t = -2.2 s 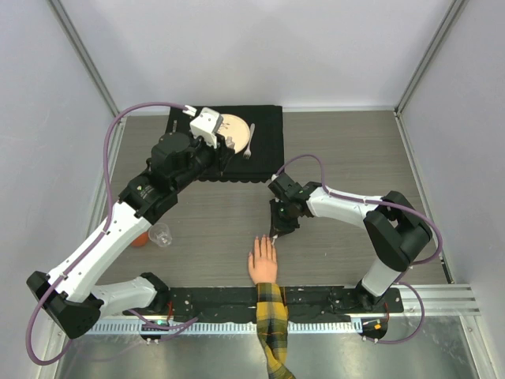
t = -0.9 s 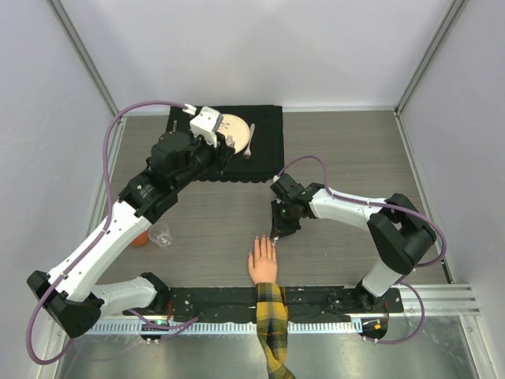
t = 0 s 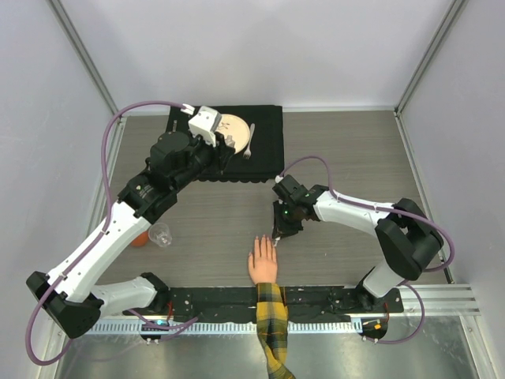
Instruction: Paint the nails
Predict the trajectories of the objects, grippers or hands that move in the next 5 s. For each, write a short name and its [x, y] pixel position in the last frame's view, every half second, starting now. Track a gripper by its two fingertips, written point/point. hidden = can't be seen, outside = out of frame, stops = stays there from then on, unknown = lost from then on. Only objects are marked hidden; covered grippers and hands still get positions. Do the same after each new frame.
nail polish bottle: [230, 142] [226, 151] [225, 162] [231, 178] [231, 184] stops
white nail polish brush cap: [278, 237] [279, 199] [279, 163] [267, 149] [248, 161] [244, 166] [241, 170] [241, 172] [241, 173] hidden hidden
robot's left gripper: [228, 146]/[234, 149] [226, 147]/[232, 150] [226, 164]/[231, 169] [237, 182]/[240, 188] [233, 185]/[237, 192] stops
robot's right gripper: [276, 237]/[280, 237] [286, 219]/[289, 218] [279, 158]/[283, 158] [264, 138]/[267, 137] [241, 162]/[244, 159] [240, 165]/[242, 162] [239, 165]/[242, 163] [238, 168]/[241, 166] [236, 170]/[239, 168] [233, 170]/[236, 168] [231, 174]/[234, 172]

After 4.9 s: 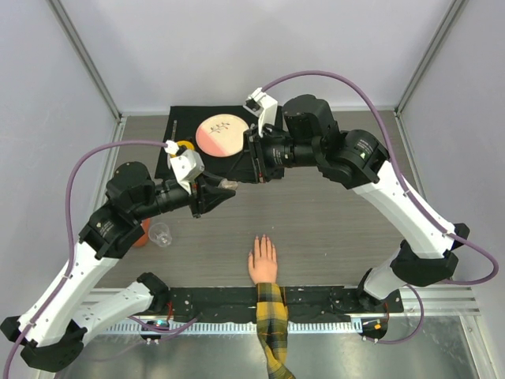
nail polish bottle: [228, 186] [228, 183] [228, 181] hidden [233, 179] [233, 180] [235, 182] [238, 191] [233, 173] [227, 160] [222, 162]
white nail polish brush cap: hidden hidden hidden hidden [237, 170] [238, 171] [240, 174] [241, 183] hidden hidden hidden
robot's left gripper: [231, 184]/[235, 191] [232, 184]/[235, 190] [233, 174]/[237, 181] [233, 172]/[237, 178] [237, 180]/[240, 186] [238, 180]/[241, 187] [240, 180]/[243, 186] [243, 197]/[245, 203] [236, 178]/[240, 183] [237, 156]/[242, 161] [230, 155]/[236, 160]
robot's right gripper: [231, 174]/[234, 172] [227, 178]/[230, 176] [222, 171]/[232, 166] [231, 161]/[252, 154] [238, 168]/[247, 156] [236, 168]/[241, 160] [236, 168]/[238, 166] [237, 186]/[239, 183] [230, 168]/[233, 166] [235, 147]/[240, 147] [222, 154]/[242, 152]

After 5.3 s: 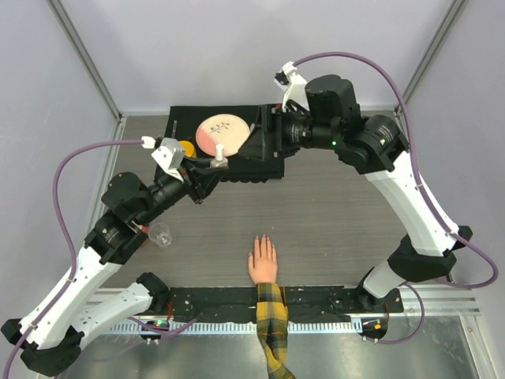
nail polish bottle: [219, 163] [224, 178] [226, 179] [231, 176] [230, 171] [229, 165] hidden [220, 146] [224, 163] [230, 176] [232, 177]
white nail polish brush cap: [219, 151] [222, 165] [223, 164] [227, 161] [226, 156] hidden hidden [218, 131] [221, 150] [226, 162] [228, 162]
robot's left gripper: [223, 162]/[228, 167] [232, 179]/[235, 184] [234, 179]/[236, 184] [238, 177]/[239, 182] [237, 176]/[239, 182] [234, 162]/[237, 166] [239, 147]/[244, 151] [227, 146]/[232, 149] [228, 163]/[231, 168] [238, 178]/[239, 184] [241, 180]/[242, 185]
robot's right gripper: [238, 153]/[257, 148] [234, 161]/[236, 151] [230, 161]/[227, 154] [227, 164]/[224, 158] [223, 161]/[223, 160] [220, 151]/[221, 149] [231, 137]/[236, 136] [214, 167]/[238, 154] [238, 138]/[257, 121] [232, 160]/[232, 145] [226, 163]/[224, 155]

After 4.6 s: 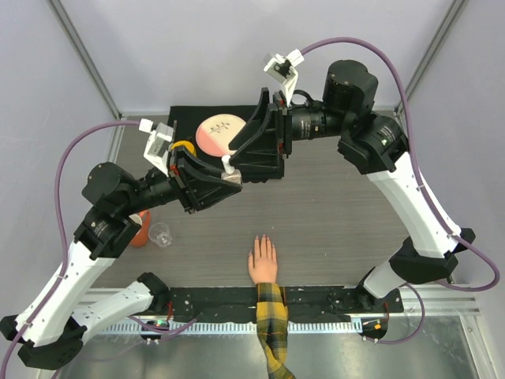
nail polish bottle: [231, 177] [233, 177] [232, 172] [227, 162] hidden hidden [223, 166] [232, 180] [234, 181] [232, 171] [225, 151]
white nail polish brush cap: [227, 163] [228, 162] [227, 156] [224, 147] hidden hidden [221, 153] [229, 166] [231, 165] [229, 154] [226, 136]
robot's left gripper: [239, 179]/[240, 185] [241, 180]/[242, 185] [238, 172]/[240, 178] [234, 160]/[237, 165] [239, 146]/[244, 151] [229, 154]/[234, 159] [229, 168]/[233, 174] [240, 182]/[241, 188] [242, 184]/[243, 191] [240, 172]/[242, 178] [233, 152]/[237, 157]
robot's right gripper: [230, 161]/[229, 146] [225, 163]/[223, 156] [224, 158]/[224, 157] [221, 149]/[223, 146] [231, 136]/[236, 134] [213, 156]/[241, 143] [238, 137]/[260, 117] [237, 166]/[237, 151] [230, 167]/[227, 159] [230, 163]/[229, 160] [217, 147]/[222, 143]

